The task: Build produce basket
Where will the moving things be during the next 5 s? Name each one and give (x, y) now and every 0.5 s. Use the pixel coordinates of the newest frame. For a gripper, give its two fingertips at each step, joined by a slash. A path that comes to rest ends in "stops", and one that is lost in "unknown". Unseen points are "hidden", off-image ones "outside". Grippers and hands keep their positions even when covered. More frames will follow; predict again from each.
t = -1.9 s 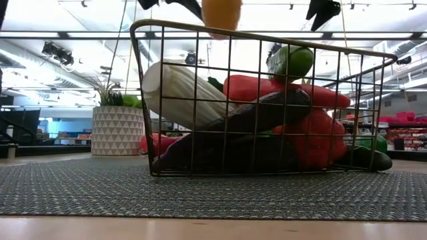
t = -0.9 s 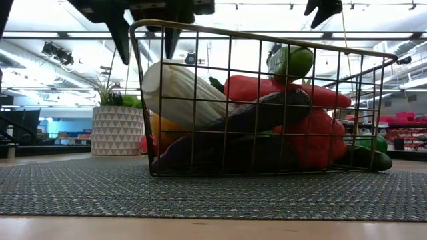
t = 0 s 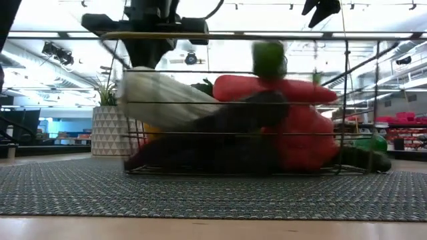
wire basket: (248, 104) (241, 100) (240, 101) (240, 101) (240, 101) (239, 100) (238, 99) (233, 99) (229, 99) stops
yellow pepper: (159, 130) (152, 130) (151, 130) (151, 130) (150, 130) (149, 129) (147, 128) (140, 128) (134, 128) stops
long dark green pepper: (359, 159) (391, 160) stops
green cucumber: (270, 60) (257, 53) (263, 55) (263, 55) (262, 55) (261, 54) (260, 53) (247, 48) (244, 46) (256, 43) (254, 43)
robot's left gripper: (139, 85)/(139, 85) (134, 85)/(139, 86) (131, 83)/(133, 83) (127, 79)/(135, 80) (143, 46)/(159, 42) (169, 14)/(180, 4) (175, 1)/outside (176, 0)/outside (178, 1)/outside (175, 9)/outside (174, 9)/outside
robot's right gripper: (303, 15)/(309, 28) (303, 15)/(310, 28) (304, 17)/(310, 29) (310, 16)/(317, 30) (331, 43)/(347, 57) (307, 90)/(324, 107) (306, 122)/(313, 132) (295, 136)/(302, 143) (300, 137)/(303, 139) (296, 85)/(297, 86) (326, 112)/(329, 122)

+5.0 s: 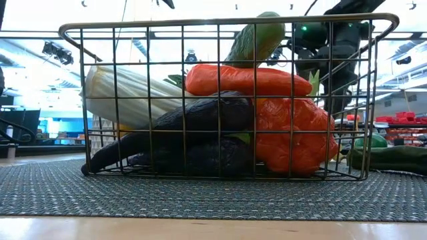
green grapes: (322, 151) (320, 151) hidden hidden hidden hidden hidden hidden hidden (275, 67) (279, 33)
robot's left gripper: (174, 9)/outside (174, 9)/outside (174, 9)/outside (174, 9)/outside (174, 9)/(186, 0) (176, 8)/outside (177, 8)/outside (177, 7)/outside (176, 8)/outside (176, 8)/outside (175, 18)/(187, 11)
robot's right gripper: (326, 112)/(329, 122) (309, 133)/(313, 141) (312, 141)/(315, 146) (289, 102)/(290, 102) (297, 105)/(297, 109) (308, 126)/(306, 133) (292, 131)/(290, 139) (294, 146)/(292, 151) (296, 138)/(296, 138) (285, 99)/(285, 100) (277, 9)/(277, 9)

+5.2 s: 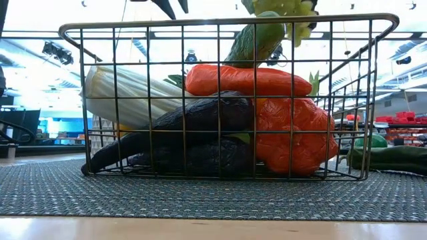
green grapes: (282, 11) (274, 7) (254, 33) hidden hidden hidden hidden hidden hidden hidden hidden
green cucumber: (254, 43) (254, 43) (251, 43) (235, 46) (232, 47) (232, 46) (234, 47) (237, 49) stops
robot's left gripper: (175, 21)/(187, 14) (178, 20)/(188, 13) (171, 18)/(181, 11) (165, 20)/(175, 14) (166, 22)/(177, 15) (166, 22)/(177, 15) (165, 22)/(176, 16) (165, 22)/(176, 16) (164, 21)/(175, 14) (144, 16)/(154, 6) (135, 7)/outside
robot's right gripper: outside outside outside/(259, 13) (297, 54)/(314, 72) (287, 63)/(294, 80) (276, 89)/(283, 104) (271, 100)/(280, 111) (291, 80)/(300, 97) (352, 57)/(364, 76) (420, 84)/outside (403, 132)/(413, 150)

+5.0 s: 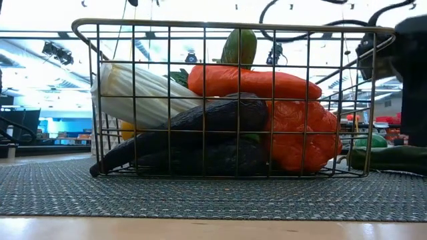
long dark green pepper: (391, 160) (389, 161) (383, 161) (392, 159) (392, 160) (392, 160) (392, 146) (390, 105) (363, 39) (343, 4) (333, 15)
robot's left gripper: (135, 7)/outside outside outside outside outside outside outside outside (172, 31)/(186, 19) (148, 67)/(150, 64) (143, 84)/(144, 85)
robot's right gripper: (403, 132)/(413, 150) (381, 158)/(393, 170) (371, 154)/(376, 159) (409, 119)/(409, 122) (424, 110)/(422, 118) outside outside (424, 108)/(425, 114) (364, 46)/(364, 55) outside outside/(334, 20)

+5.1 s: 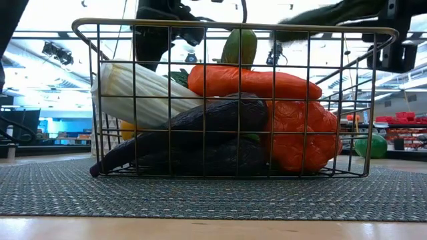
long dark green pepper: (331, 17) (332, 96) stops
robot's left gripper: (144, 84)/(145, 85) (151, 85)/(153, 88) (148, 86)/(150, 89) (145, 62)/(148, 60) (186, 37)/(193, 33) (190, 61)/(200, 55) (188, 65)/(199, 58) stops
robot's right gripper: (334, 1)/(334, 29) outside/(324, 43) outside/(330, 39) outside/(322, 8) outside/(265, 14) (263, 44)/(274, 57) (311, 93)/(336, 97) (333, 128)/(366, 124) (342, 133)/(376, 125) (354, 150)/(391, 140) (350, 151)/(386, 144)

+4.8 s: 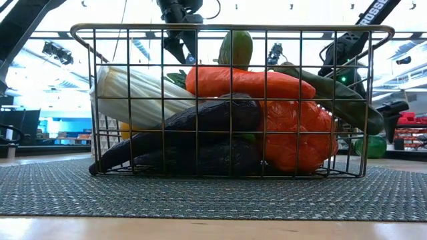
long dark green pepper: (330, 96) (330, 96) (330, 96) (330, 96) (330, 96) (330, 96) (332, 98) (338, 103) (344, 103) stops
green bell pepper: (370, 146) (360, 146) (348, 146) (322, 103) (301, 49) (285, 16) (290, 48) (304, 61) (319, 69) stops
robot's left gripper: (185, 65)/(196, 58) (188, 63)/(199, 55) (189, 62)/(201, 53) (180, 63)/(196, 53) (178, 53)/(201, 42) (199, 39)/(225, 20) (199, 28)/(223, 4) (198, 32)/(221, 9) (208, 43)/(227, 26) (206, 48)/(220, 32) (208, 45)/(220, 27)
robot's right gripper: (355, 151)/(392, 142) (346, 151)/(376, 148) (338, 152)/(362, 150) (300, 114)/(320, 120) (277, 41)/(288, 64) (271, 2)/(273, 35) (257, 31)/(267, 68) (313, 51)/(330, 81) (396, 69)/outside outside outside

